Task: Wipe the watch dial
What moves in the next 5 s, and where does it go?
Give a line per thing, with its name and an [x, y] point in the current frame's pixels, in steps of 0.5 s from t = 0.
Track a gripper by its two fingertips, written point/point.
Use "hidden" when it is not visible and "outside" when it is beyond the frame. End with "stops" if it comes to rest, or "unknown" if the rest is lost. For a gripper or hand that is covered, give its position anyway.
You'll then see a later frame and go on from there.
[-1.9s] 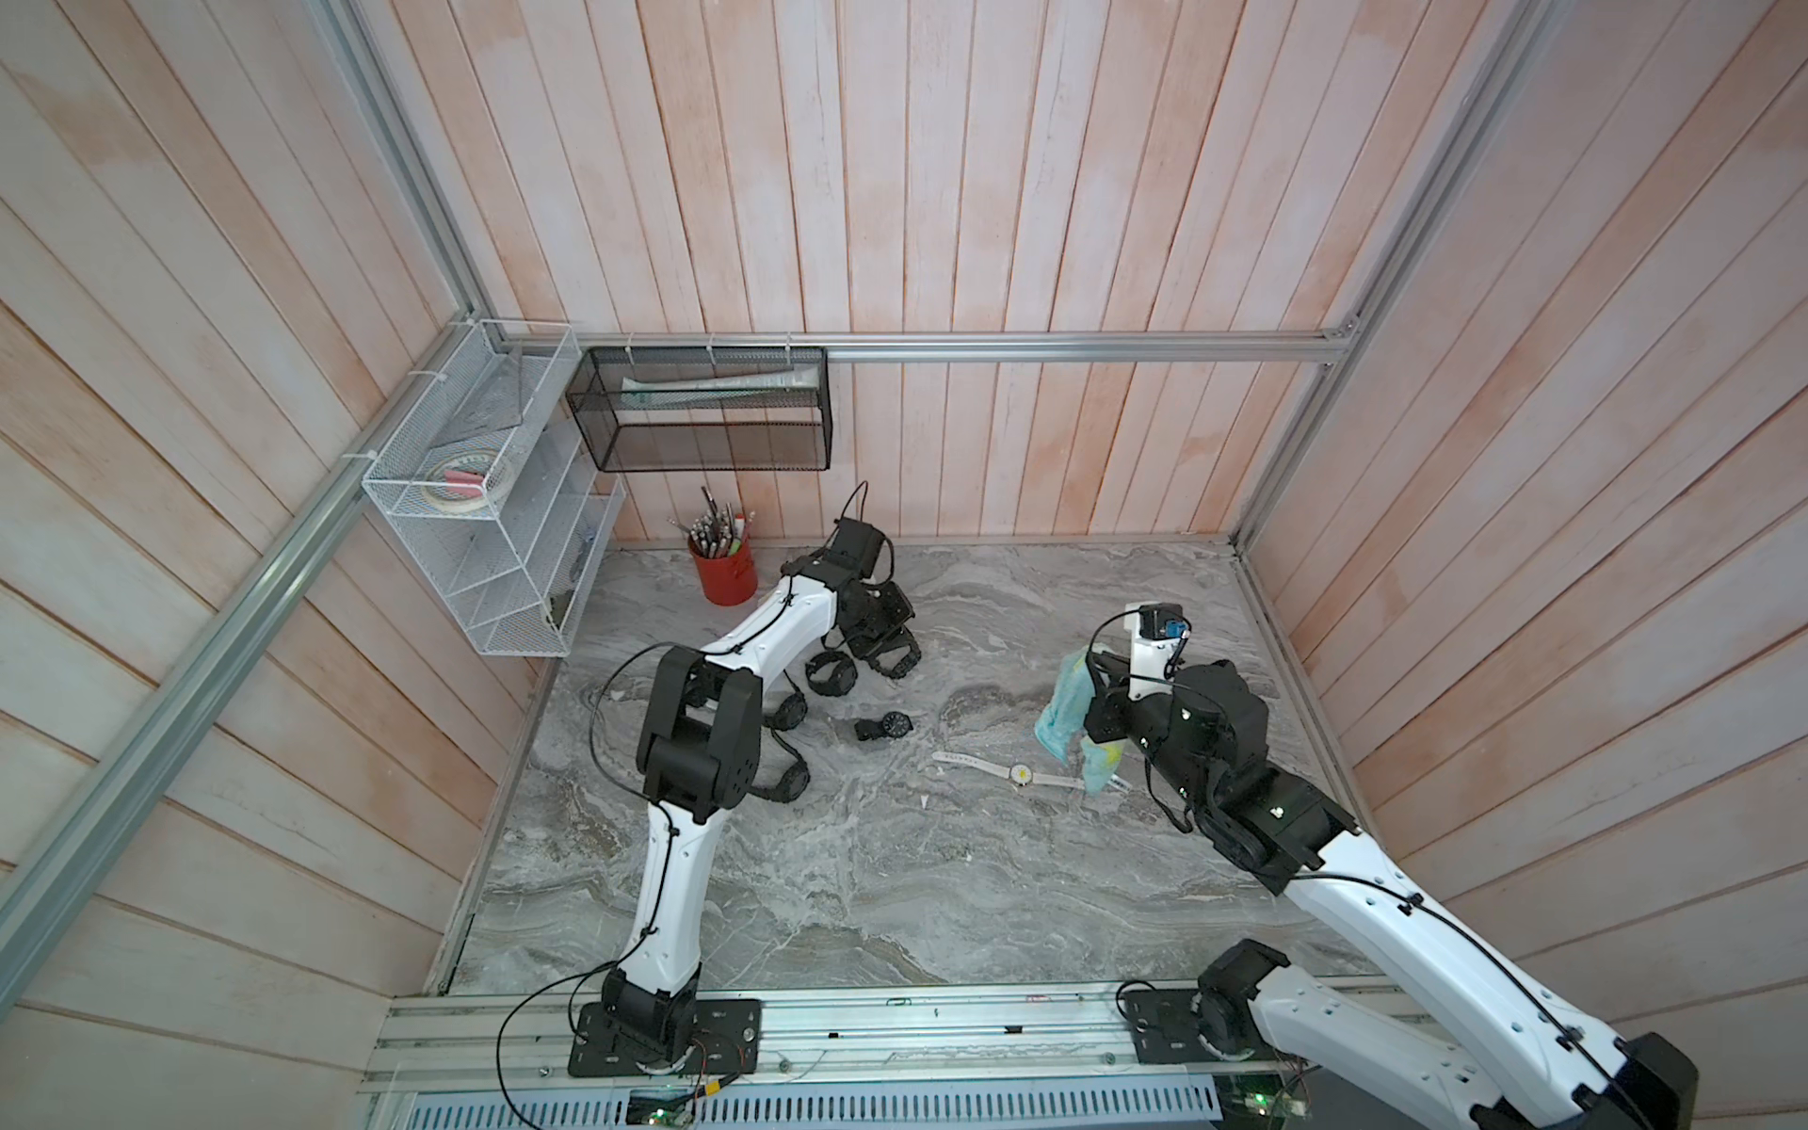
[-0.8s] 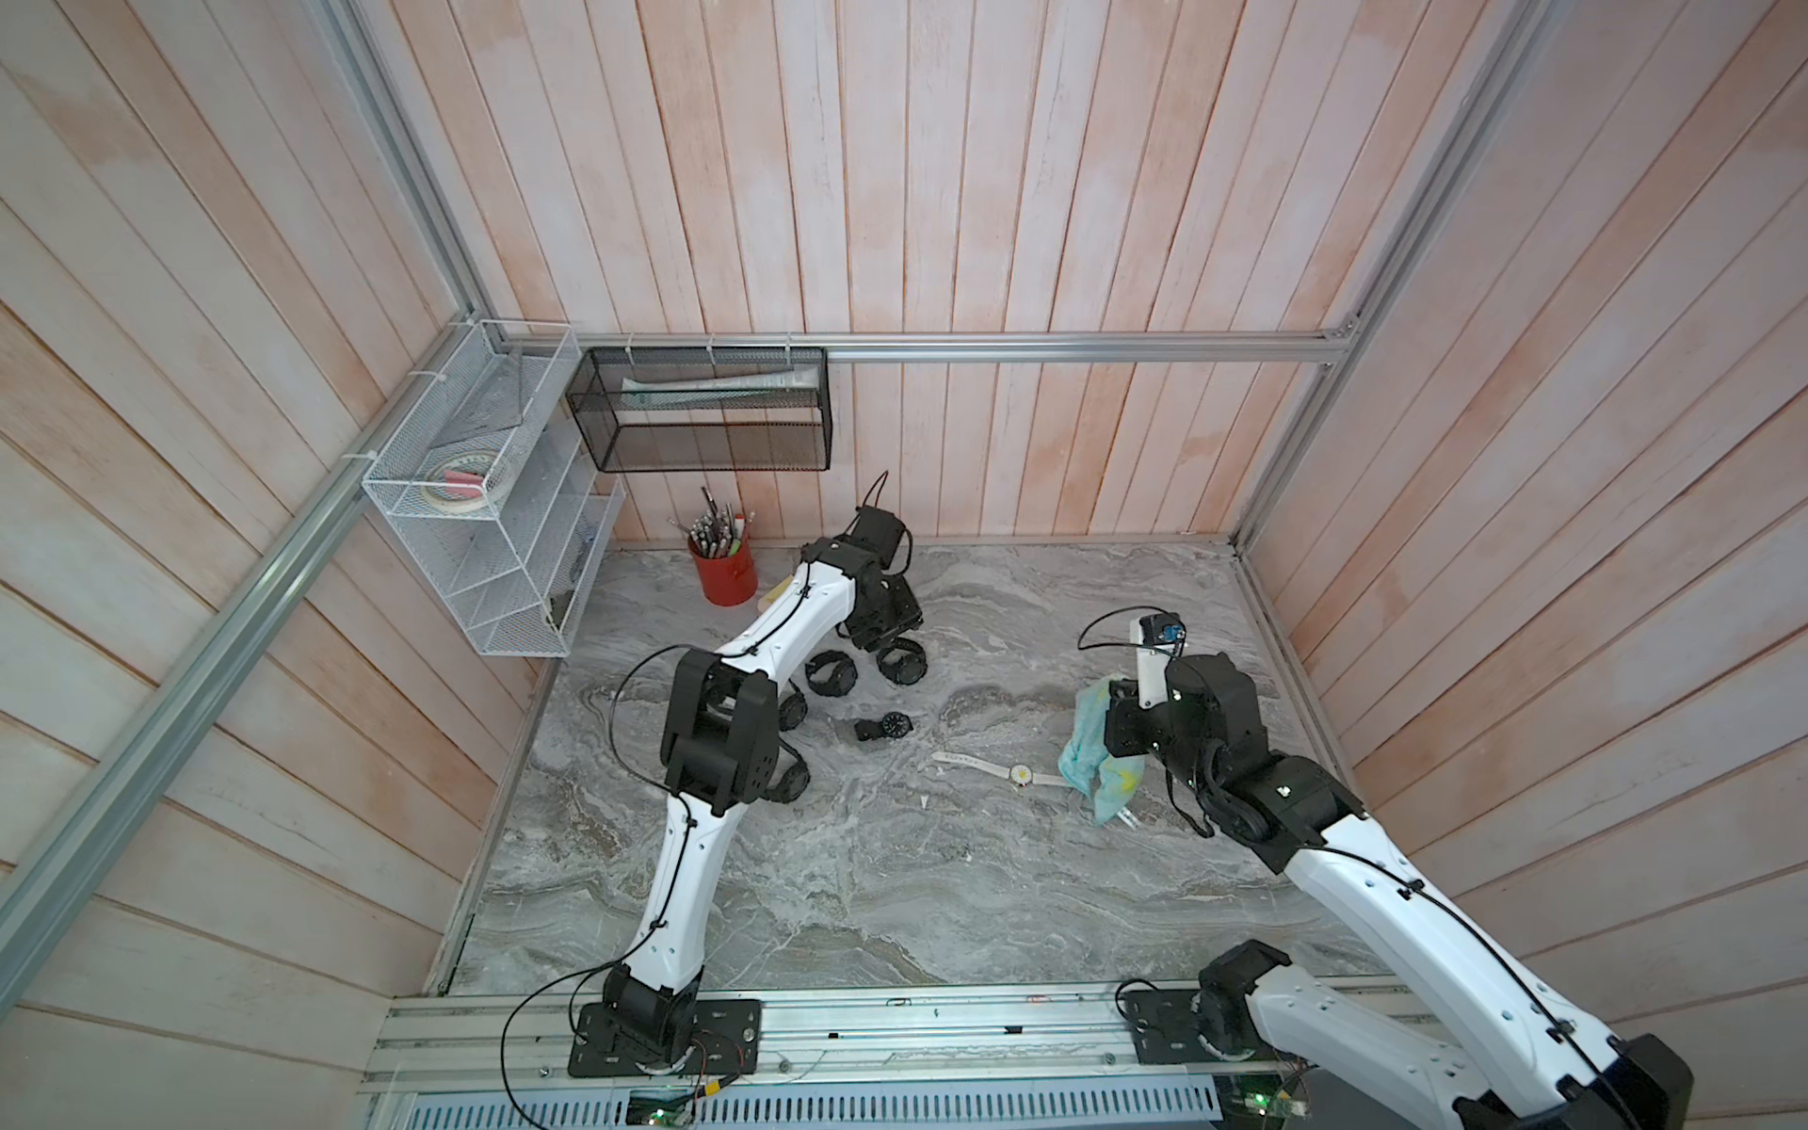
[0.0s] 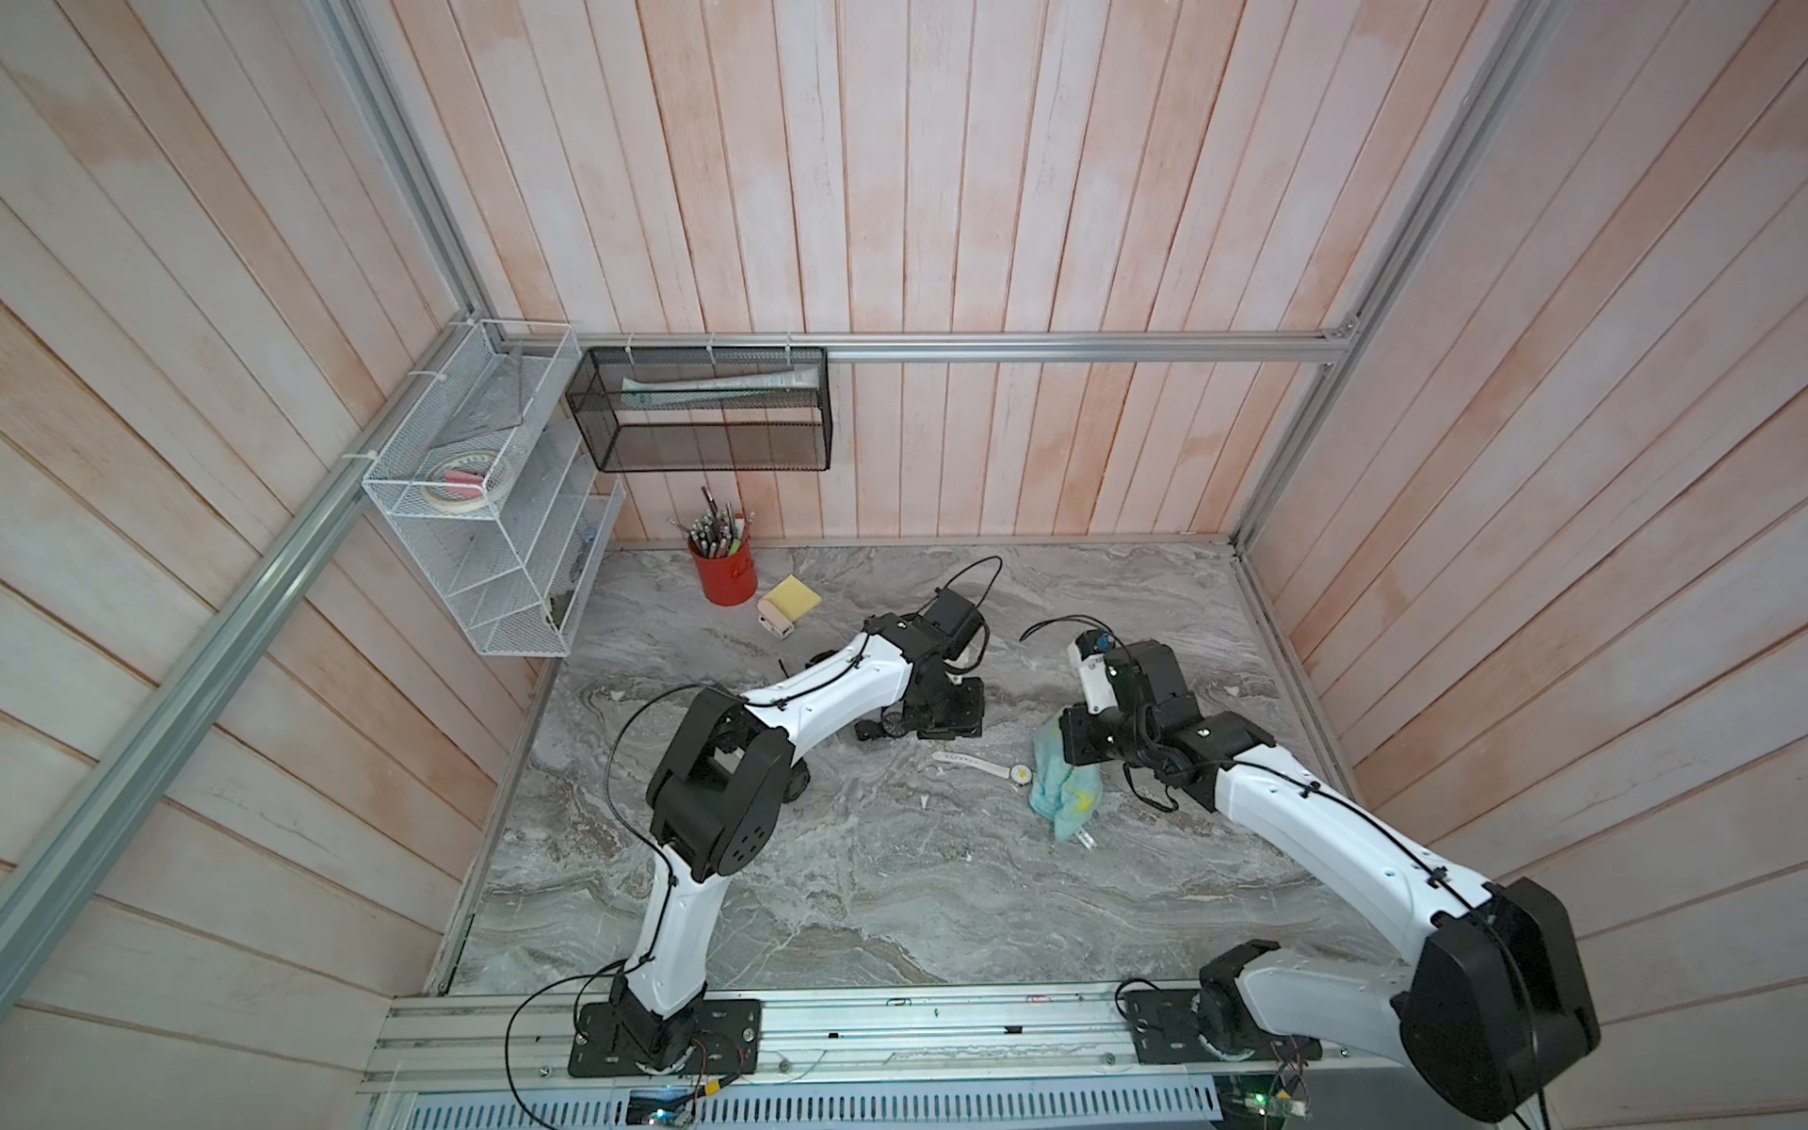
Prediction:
robot's left gripper: [955, 734]/[979, 733] [965, 762]/[986, 761] [966, 776]/[986, 773] [961, 774]/[981, 771] [969, 743]/[986, 741] [959, 758]/[977, 756] stops
robot's right gripper: [1063, 723]/[1064, 723] [1031, 752]/[1032, 751] [1029, 768]/[1030, 768] [1028, 774]/[1029, 773] [1027, 775]/[1028, 775] [1027, 775]/[1028, 775] [1015, 777]/[1016, 777] [1020, 767]/[1021, 767] [1028, 760]/[1029, 759] [1009, 767]/[1010, 767] [1026, 755]/[1027, 755]

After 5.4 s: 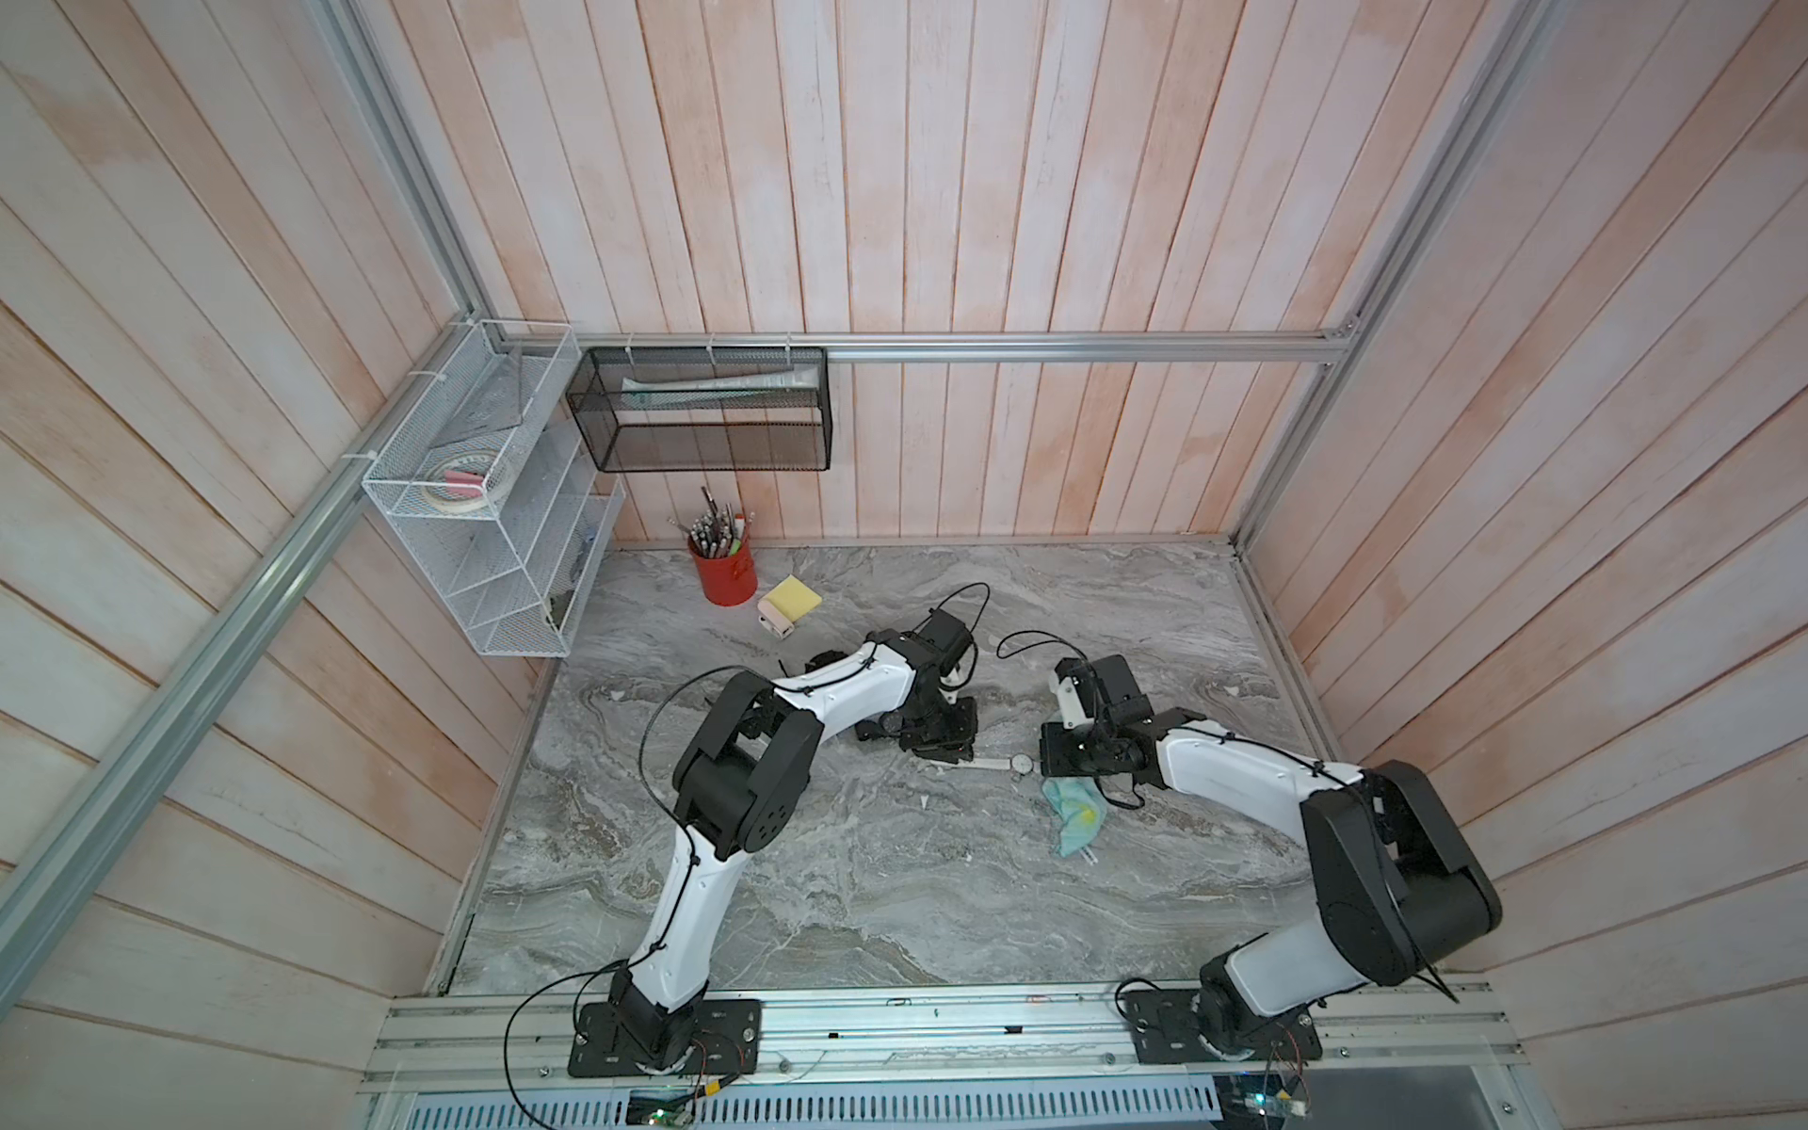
teal cloth: [1074, 799] [1051, 780] [1055, 771] [1068, 765] [1057, 770] [1063, 768] [1071, 770] [1064, 773] [1090, 757] [1113, 740] [1134, 736]
robot's right gripper: [1042, 753]/[1043, 753] [1003, 771]/[1004, 771] [1023, 764]/[1024, 764] [1042, 748]/[1043, 748] [1010, 755]/[1011, 755] [1030, 748]/[1031, 748] [1020, 738]/[1021, 738] [1023, 748]/[1024, 748] [1069, 716]/[1070, 716] [1137, 699]/[1139, 699] [1161, 679]/[1162, 679]

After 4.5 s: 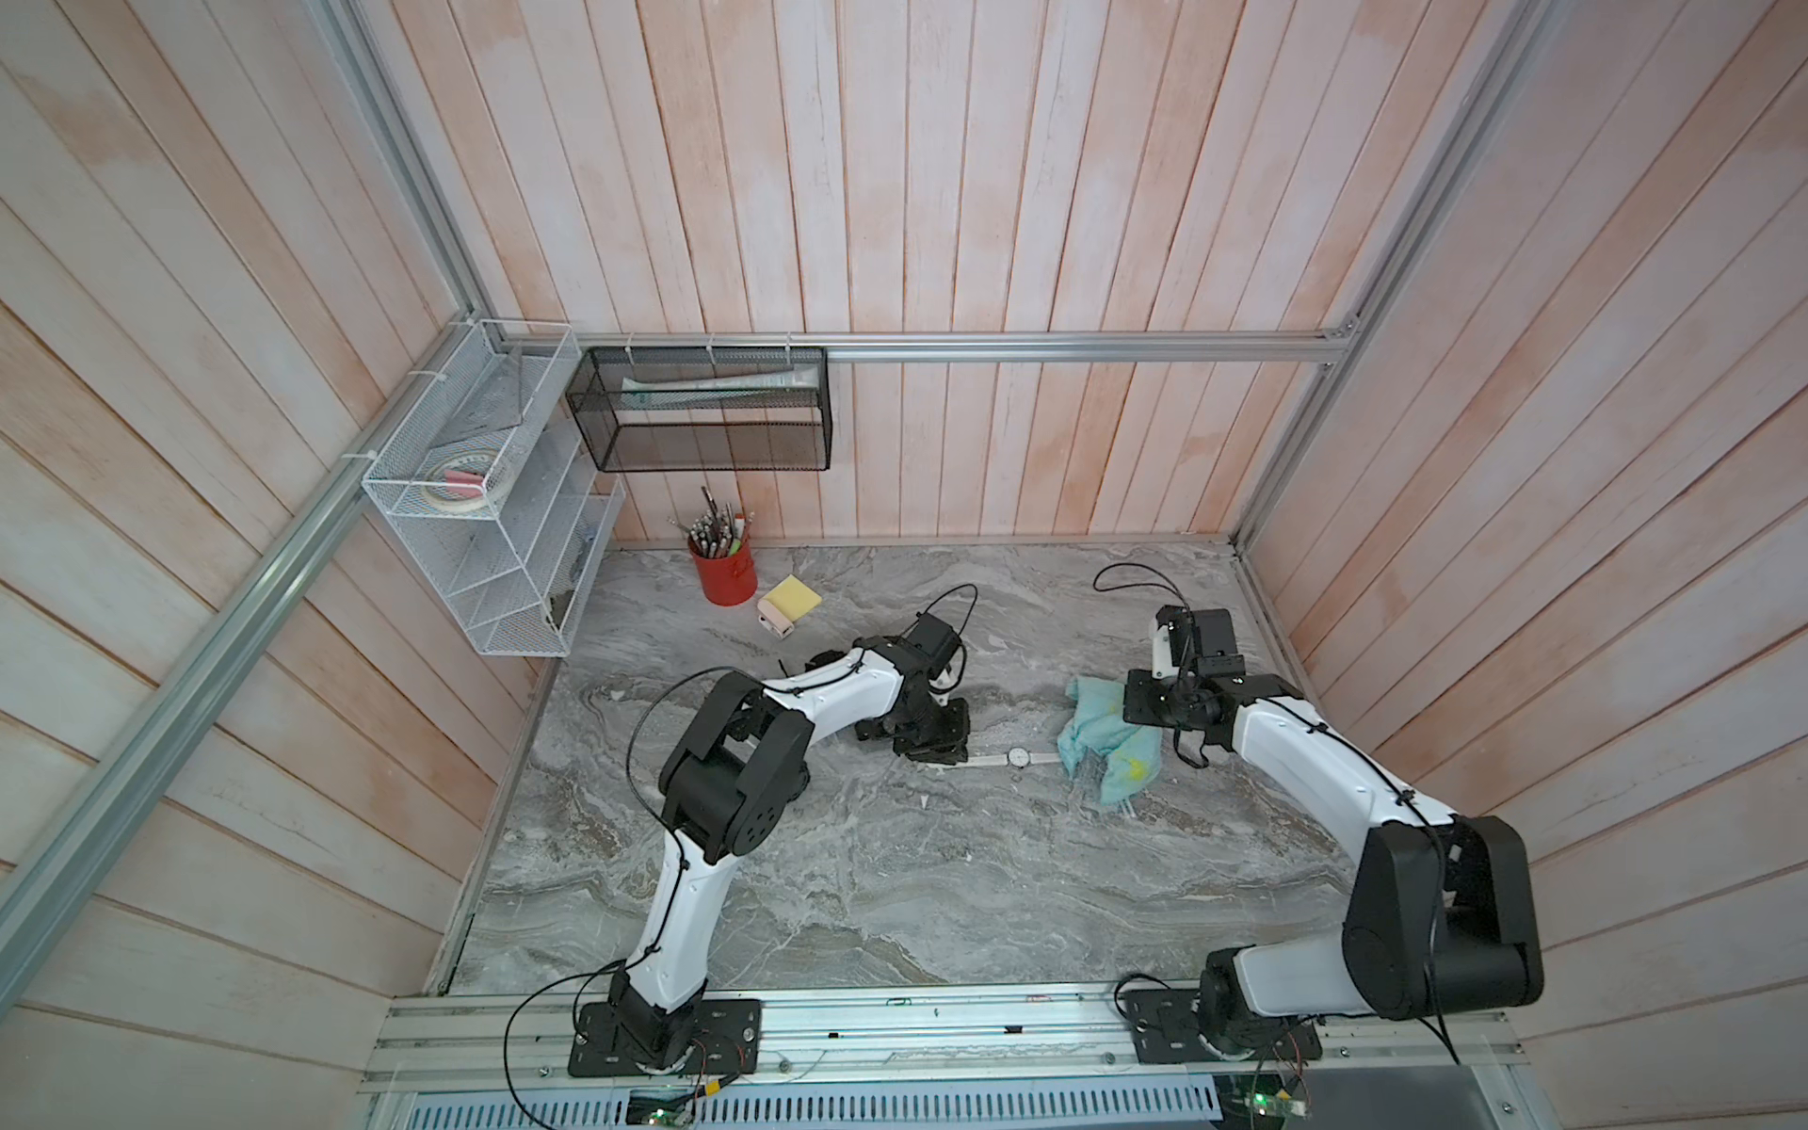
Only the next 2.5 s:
robot's left gripper: [953, 761]/[964, 759] [930, 768]/[942, 766] [920, 729]/[960, 723] [831, 664]/[900, 660] [620, 726]/[691, 703] [645, 703]/[714, 689]
robot's right gripper: [1137, 699]/[1139, 699] [1161, 679]/[1162, 679] [1130, 679]/[1188, 685] [1159, 657]/[1233, 669] [1174, 689]/[1246, 702] [1153, 688]/[1222, 696]

